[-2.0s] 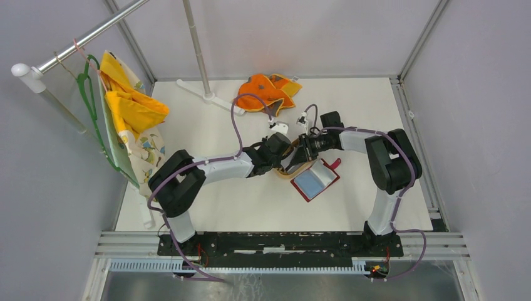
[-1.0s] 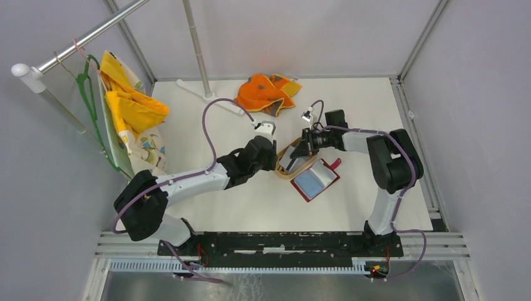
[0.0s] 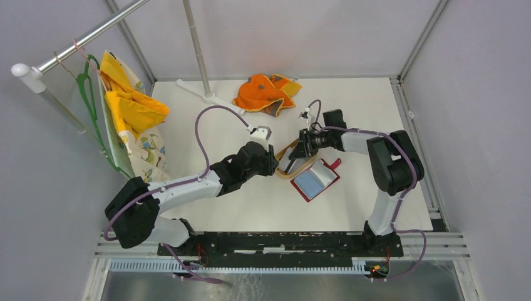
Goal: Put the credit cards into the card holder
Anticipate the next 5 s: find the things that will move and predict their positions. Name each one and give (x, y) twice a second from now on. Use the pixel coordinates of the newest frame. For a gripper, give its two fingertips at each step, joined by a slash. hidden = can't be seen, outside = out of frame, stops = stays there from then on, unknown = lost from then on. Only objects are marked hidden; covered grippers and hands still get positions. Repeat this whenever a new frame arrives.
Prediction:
gold credit card: hidden hidden hidden hidden hidden hidden hidden (295, 153) (304, 147) (306, 144) (302, 147)
robot's left gripper: (273, 162)/(277, 162) (271, 163)/(276, 164) (271, 163)/(276, 164) (271, 164)/(276, 164) (271, 163)/(276, 164) (271, 163)/(276, 164) (270, 165)/(275, 166) (271, 163)/(276, 164) (274, 164)/(285, 167) (280, 156)/(289, 162) (290, 150)/(297, 155)
robot's right gripper: (289, 157)/(291, 156) (288, 159)/(290, 158) (285, 160)/(287, 158) (284, 165)/(285, 164) (289, 155)/(290, 155) (289, 155)/(290, 155) (291, 154)/(292, 153) (297, 152)/(297, 152) (306, 144)/(306, 144) (309, 142)/(309, 142) (304, 146)/(304, 146)

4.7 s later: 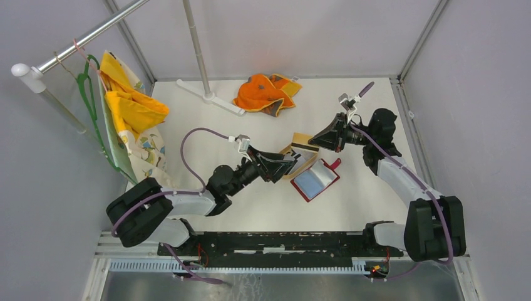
gold credit card: (305, 143) (299, 150) (298, 154) (299, 164) (300, 168) (303, 167) (313, 164) (322, 166) (322, 173) stops
robot's left gripper: (284, 155)/(293, 161) (292, 149)/(295, 151) (292, 155)/(292, 155) (295, 164)/(295, 164) (295, 169)/(295, 169) (283, 158)/(289, 166) (263, 159)/(277, 167) (269, 179)/(279, 182) (290, 191)/(295, 192) (299, 180)/(303, 181) (293, 171)/(297, 172)
robot's right gripper: (309, 141)/(309, 141) (301, 148)/(301, 148) (303, 157)/(302, 142) (303, 175)/(300, 161) (301, 166)/(301, 166) (304, 167)/(304, 167) (316, 160)/(316, 160) (325, 163)/(325, 163) (323, 172)/(323, 172) stops

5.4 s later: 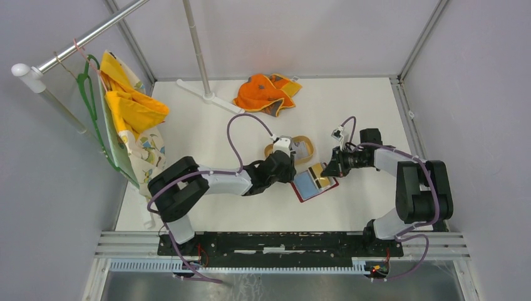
gold credit card: (320, 175) (320, 177) (321, 177) (321, 177) (321, 177) (319, 179) (318, 182) (317, 183) (315, 184) stops
robot's left gripper: (289, 170)/(295, 171) (294, 186)/(299, 187) (305, 187)/(305, 187) (302, 188)/(302, 188) (303, 189)/(303, 189) (303, 189)/(303, 189) (303, 189)/(303, 189) (304, 188)/(304, 188) (303, 188)/(303, 188) (298, 190)/(299, 190) (291, 193)/(292, 193)
robot's right gripper: (321, 174)/(321, 174) (324, 176)/(324, 176) (322, 177)/(322, 177) (323, 178)/(323, 178) (322, 175)/(322, 175) (320, 177)/(320, 177) (320, 181)/(320, 181) (320, 181)/(320, 181) (317, 184)/(317, 184) stops

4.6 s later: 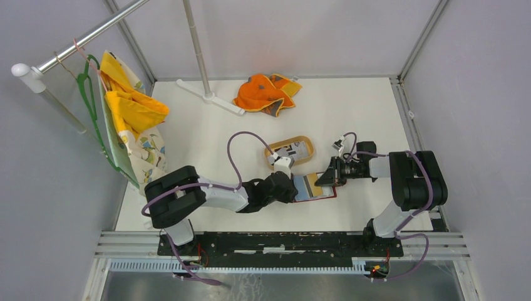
robot's left gripper: (296, 191)/(297, 191) (292, 193)/(293, 193) (298, 195)/(298, 195) (295, 195)/(296, 195) (299, 190)/(299, 190) (300, 189)/(300, 189) (301, 189)/(301, 189) (297, 190)/(298, 190) (284, 180)/(297, 186) (288, 189)/(298, 193) (302, 188)/(306, 189)
robot's right gripper: (315, 183)/(315, 183) (315, 184)/(315, 184) (315, 183)/(315, 184) (317, 181)/(318, 181) (319, 180)/(320, 180) (317, 180)/(319, 180) (313, 182)/(315, 181) (316, 177)/(321, 173) (317, 179)/(317, 165) (319, 182)/(318, 179) (319, 183)/(319, 180)

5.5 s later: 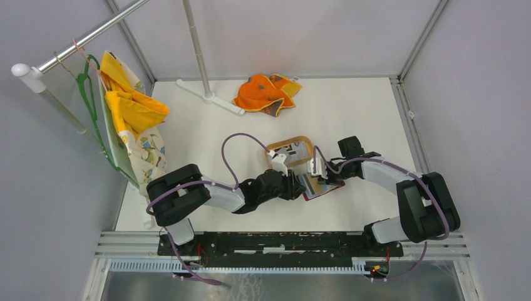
gold credit card: (314, 184) (314, 184) (314, 184) (314, 184) (314, 181) (318, 175) hidden (338, 179) (332, 182) stops
robot's left gripper: (300, 187)/(305, 188) (302, 187)/(307, 188) (306, 187)/(311, 188) (307, 186)/(312, 187) (311, 185)/(315, 185) (318, 180)/(324, 181) (329, 175)/(335, 176) (336, 175)/(343, 176) (329, 179)/(336, 179) (308, 165)/(317, 168) (254, 165)/(274, 169)
robot's right gripper: (318, 183)/(318, 181) (318, 183)/(318, 181) (318, 183)/(318, 181) (318, 183)/(318, 181) (318, 183)/(318, 179) (323, 176)/(324, 169) (339, 162)/(342, 158) (339, 169)/(342, 166) (335, 172)/(337, 169) (332, 165)/(337, 153) (314, 163)/(317, 143)

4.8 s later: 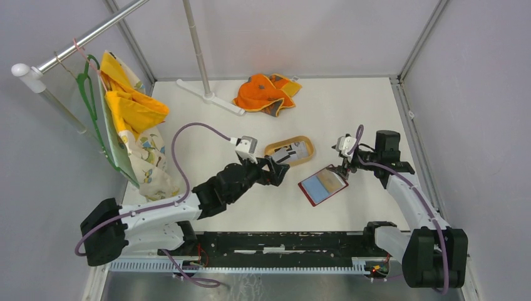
robot's left gripper: (269, 160)/(288, 165) (246, 171)/(266, 172) (250, 169)/(268, 168) (256, 163)/(271, 162) (263, 163)/(273, 162) (265, 164)/(272, 163) (265, 164)/(271, 164) (265, 164)/(270, 164) (265, 164)/(271, 164) (266, 164)/(271, 164) (267, 158)/(272, 158)
robot's right gripper: (326, 167)/(331, 148) (289, 149)/(292, 132) (281, 154)/(288, 146) (280, 154)/(290, 149) (277, 154)/(286, 150) (276, 153)/(284, 151) (273, 149)/(279, 147) (273, 149)/(277, 147) (270, 159)/(273, 159) (273, 158)/(278, 156) (276, 157)/(280, 156)

